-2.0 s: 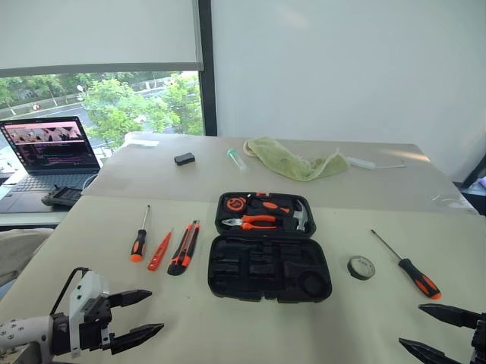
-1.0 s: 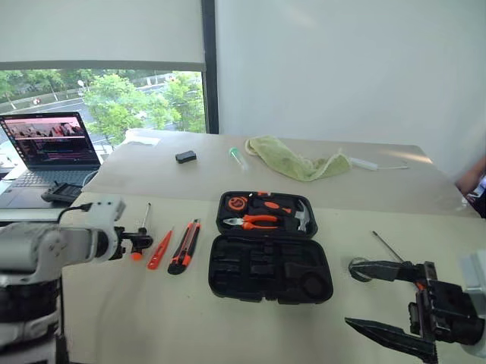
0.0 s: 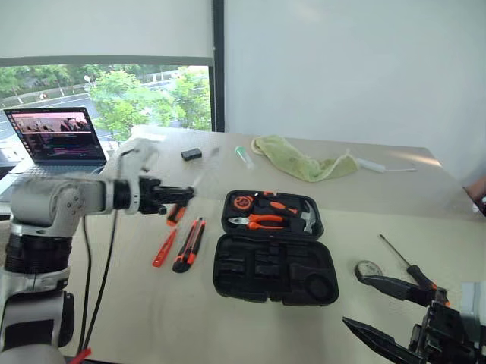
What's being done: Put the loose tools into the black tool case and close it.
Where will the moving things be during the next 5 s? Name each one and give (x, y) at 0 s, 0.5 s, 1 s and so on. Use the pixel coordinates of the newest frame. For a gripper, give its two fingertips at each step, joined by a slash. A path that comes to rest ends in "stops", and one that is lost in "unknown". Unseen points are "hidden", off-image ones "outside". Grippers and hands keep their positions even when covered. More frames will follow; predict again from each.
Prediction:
black and orange flathead screwdriver: (185, 197) (243, 239) (248, 242) stops
black and orange Phillips screwdriver: (422, 279) (417, 275) (419, 276) (419, 276) (421, 277) (419, 275) (421, 278) (417, 275) stops
left gripper: (189, 190)/(194, 193) (243, 235)/(247, 242) (251, 237)/(255, 244) (255, 234)/(259, 241) (266, 227)/(269, 233) (270, 228)/(273, 231) (264, 238)/(267, 242) (268, 222)/(273, 227) (238, 230)/(239, 270) (269, 240)/(272, 278) (274, 236)/(279, 275)
right gripper: (359, 278)/(342, 318) (390, 284)/(366, 322) (390, 284)/(364, 321) (387, 284)/(360, 321) (383, 281)/(356, 318) (382, 280)/(355, 317) (383, 281)/(354, 317) (392, 268)/(356, 292) (427, 265)/(393, 271) (414, 263)/(403, 268) (407, 262)/(397, 268)

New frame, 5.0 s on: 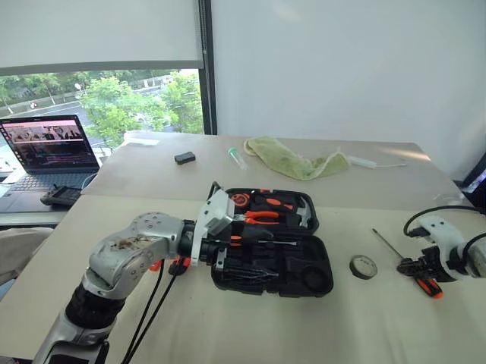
black and orange Phillips screwdriver: (415, 273) (389, 242) (286, 246) (285, 247) (285, 249) (285, 249) (282, 249) stops
left gripper: (274, 236)/(279, 275) (260, 223)/(271, 262) (197, 230)/(202, 263) (190, 234)/(195, 269) (191, 235)/(197, 271) (197, 235)/(202, 270) (199, 235)/(203, 271) (198, 239)/(202, 275) stops
right gripper: (407, 262)/(397, 268) (384, 228)/(374, 234) (285, 241)/(281, 250) (282, 243)/(279, 253) (279, 241)/(275, 260) (281, 229)/(276, 237) (284, 243)/(280, 250) (275, 242)/(272, 251) (273, 242)/(269, 250) (275, 239)/(271, 253) (270, 235)/(266, 249)

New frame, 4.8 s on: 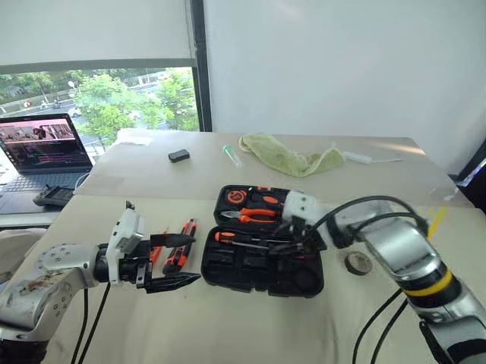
red voltage tester pen: (156, 253) (154, 254) (153, 256) (153, 256) (154, 255) (155, 254) (155, 252) (185, 247) (235, 240) (239, 246) (240, 255)
left gripper: (196, 240)/(202, 275) (197, 240)/(204, 275) (197, 239)/(203, 274) (198, 239)/(205, 275) (191, 241)/(198, 269) (171, 239)/(178, 249) (155, 248)/(163, 251) (177, 248)/(183, 253) (223, 236)/(223, 244) (228, 242)/(227, 251) (228, 249)/(227, 259)
right gripper: (273, 231)/(268, 252) (266, 240)/(263, 244) (258, 244)/(256, 248) (265, 238)/(261, 242) (287, 238)/(278, 255) (315, 244)/(301, 280) (326, 251)/(312, 296) (327, 258)/(312, 303) (330, 264)/(312, 306) (338, 268)/(317, 310) (344, 270)/(321, 311)

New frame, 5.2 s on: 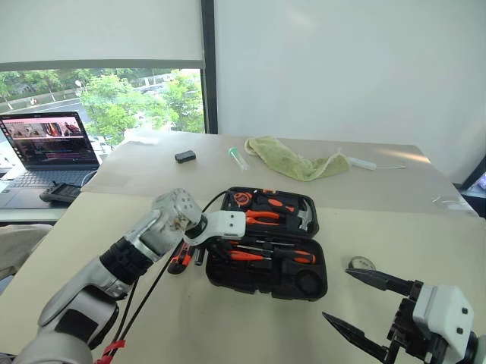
left gripper: (229, 250)/(228, 259) (231, 249)/(229, 258) (233, 248)/(231, 260) (248, 239)/(250, 246) (258, 241)/(257, 246) (255, 240)/(252, 246) (253, 239)/(247, 246) (245, 246)/(244, 251) (234, 241)/(232, 246) (241, 242)/(243, 281) (252, 245)/(254, 290)
right gripper: (345, 270)/(321, 312) (346, 271)/(322, 313) (346, 273)/(323, 315) (346, 269)/(323, 311) (346, 269)/(324, 312) (348, 271)/(325, 314) (349, 272)/(327, 315) (347, 269)/(325, 312) (354, 259)/(328, 292) (370, 265)/(344, 279) (361, 262)/(345, 278)

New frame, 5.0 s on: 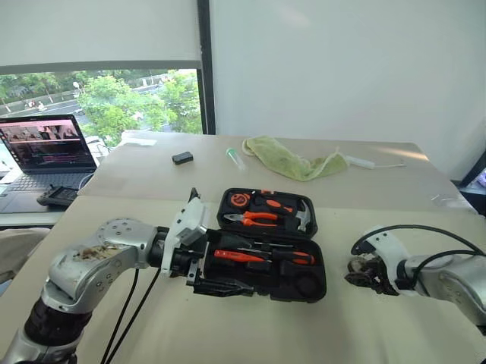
orange and black utility knife: (183, 248) (179, 250) (182, 249) (183, 249) (182, 249) (183, 249) (182, 249) (211, 231) (244, 262) (253, 274) (255, 274)
roll of black tape: (361, 268) (318, 244) (306, 279) (308, 284) (306, 284) (307, 283) (305, 282) (307, 284) stops
left gripper: (252, 245)/(254, 290) (238, 234)/(248, 272) (232, 239)/(242, 277) (229, 241)/(239, 280) (204, 222)/(223, 242) (183, 238)/(198, 243) (178, 246)/(192, 255) (208, 229)/(214, 243) (230, 253)/(228, 265) (238, 265)/(233, 279) (243, 262)/(238, 279)
right gripper: (361, 262)/(345, 278) (320, 246)/(308, 253) (311, 279)/(302, 288) (312, 284)/(301, 295) (296, 263)/(289, 267) (296, 250)/(283, 280) (300, 249)/(287, 289) (311, 250)/(293, 289) (339, 278)/(318, 319) (344, 280)/(323, 322) (351, 283)/(331, 326)

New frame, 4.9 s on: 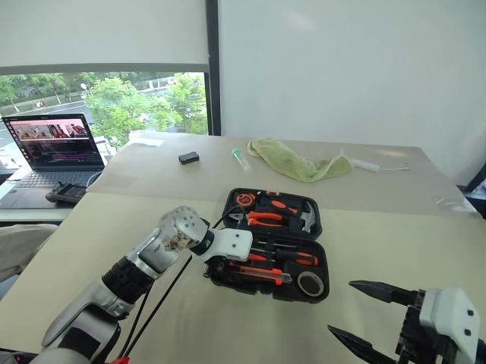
black tool case: (270, 246) (270, 246) (271, 247) (270, 249) (267, 251) (267, 250) (267, 249) (265, 262) (263, 275) (260, 281) (259, 279)
black and orange flathead screwdriver: (248, 242) (248, 242) (249, 243) (248, 245) (243, 246) (244, 245) (243, 245) (241, 257) (240, 269) stops
black and orange Phillips screwdriver: (289, 256) (289, 256) (290, 256) (289, 258) (285, 259) (286, 259) (286, 258) (285, 272) (285, 285) (281, 291) (281, 290)
red voltage tester pen: (244, 256) (243, 256) (245, 256) (244, 258) (238, 261) (239, 260) (239, 259) (236, 273) (234, 287) (230, 290) (229, 287)
orange and black utility knife: (255, 273) (255, 278) (256, 278) (255, 279) (250, 283) (252, 281) (252, 281) (249, 297) (245, 314) (240, 316) (239, 314)
roll of black tape: (311, 284) (311, 284) (311, 284) (311, 285) (307, 288) (308, 287) (308, 287) (309, 304) (310, 321) (305, 330) (303, 328)
left gripper: (240, 267)/(235, 281) (254, 241)/(249, 270) (262, 263)/(260, 267) (260, 275)/(258, 280) (256, 275)/(254, 279) (225, 245)/(237, 253) (198, 221)/(221, 233) (205, 238)/(218, 248) (211, 255)/(214, 263) (210, 247)/(215, 252) (207, 230)/(220, 229)
right gripper: (348, 283)/(327, 325) (363, 283)/(344, 328) (358, 280)/(337, 323) (352, 284)/(332, 328) (339, 276)/(318, 318) (337, 257)/(314, 281) (339, 246)/(313, 254) (334, 260)/(315, 267) (329, 273)/(316, 280) (329, 270)/(314, 274) (340, 246)/(318, 247)

